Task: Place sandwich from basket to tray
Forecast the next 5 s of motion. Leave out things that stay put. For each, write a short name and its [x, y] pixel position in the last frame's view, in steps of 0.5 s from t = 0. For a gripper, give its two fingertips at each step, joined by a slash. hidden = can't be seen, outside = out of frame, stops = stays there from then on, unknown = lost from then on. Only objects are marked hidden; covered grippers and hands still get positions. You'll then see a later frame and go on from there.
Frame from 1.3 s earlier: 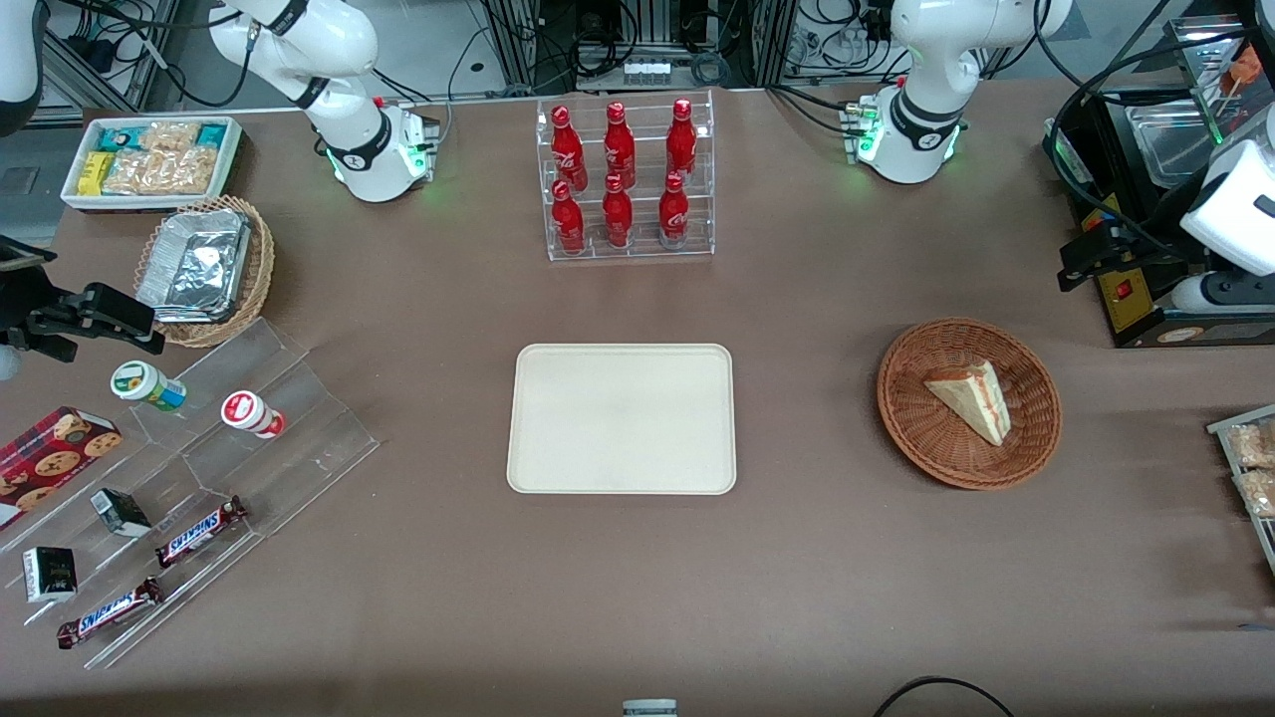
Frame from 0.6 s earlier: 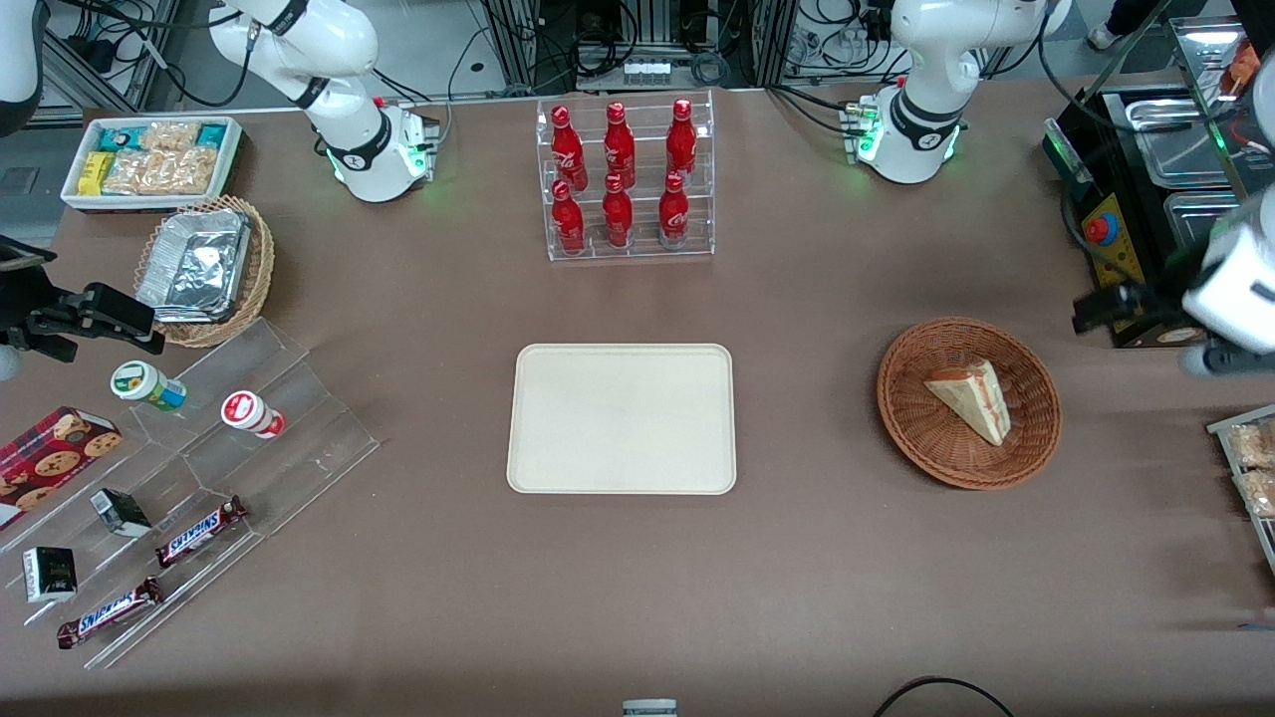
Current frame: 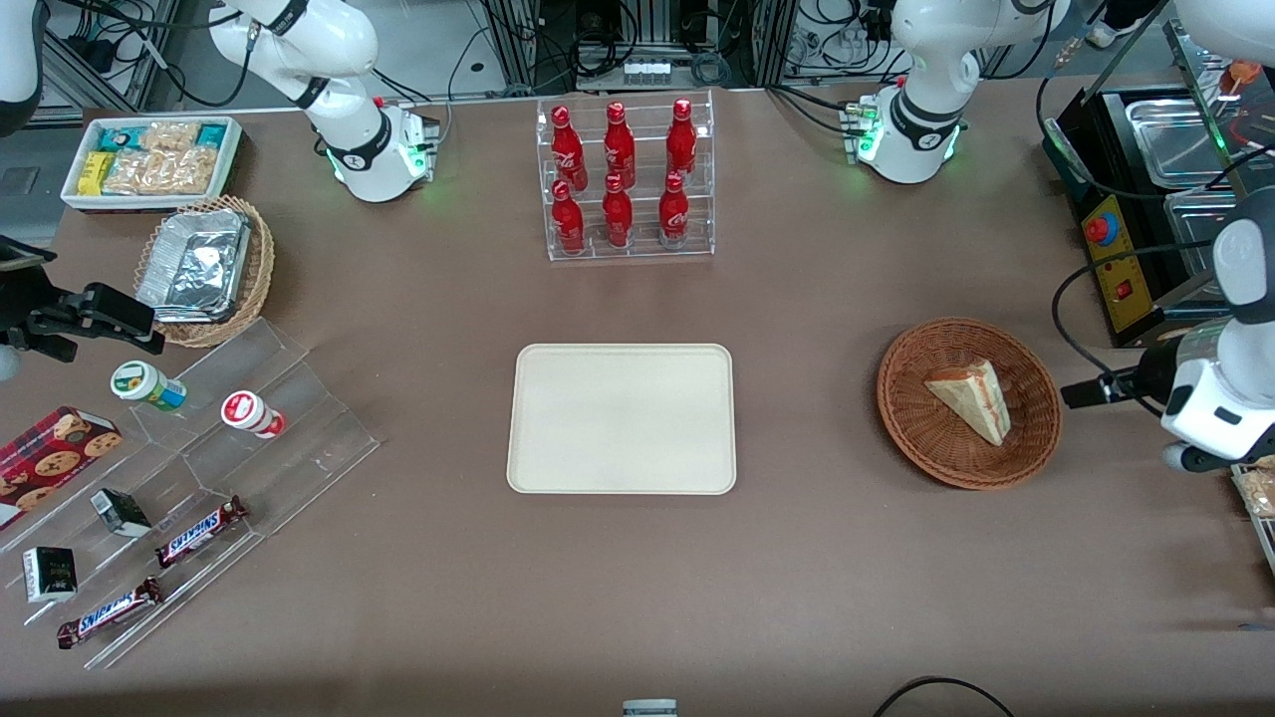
triangular sandwich: [974, 398] [974, 398] [974, 398] [974, 402] [974, 402] [974, 402] [978, 400] [978, 389] [928, 373] [847, 371] [783, 388]
gripper: [1069, 396]/[1134, 376] [1032, 430]/[1076, 390] [983, 438]/[1012, 394] [972, 409]/[1005, 366] [981, 405]/[1013, 362] [965, 400]/[994, 359] [967, 399]/[986, 368] [980, 375]/[989, 362] [932, 350]/[940, 343] [819, 330]/[829, 326] [733, 347]/[743, 345]

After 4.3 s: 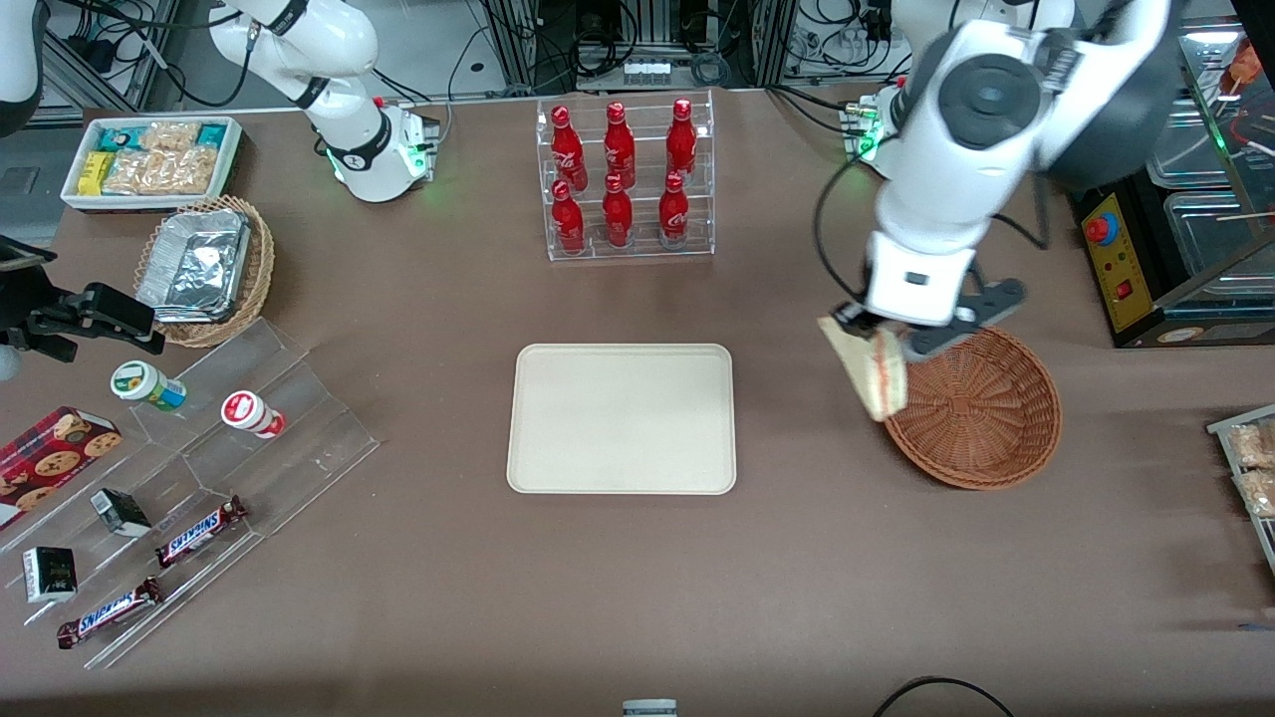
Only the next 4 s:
triangular sandwich: [871, 364] [806, 381] [742, 398] [688, 413] [679, 418] stops
gripper: [865, 334]/[874, 329] [759, 340]/[769, 338] [694, 356]/[704, 355] [689, 389]/[697, 388] [677, 392]/[686, 391] [667, 397]/[698, 395] [685, 390]/[745, 379] [803, 352]/[874, 330] [943, 319]/[1022, 301]

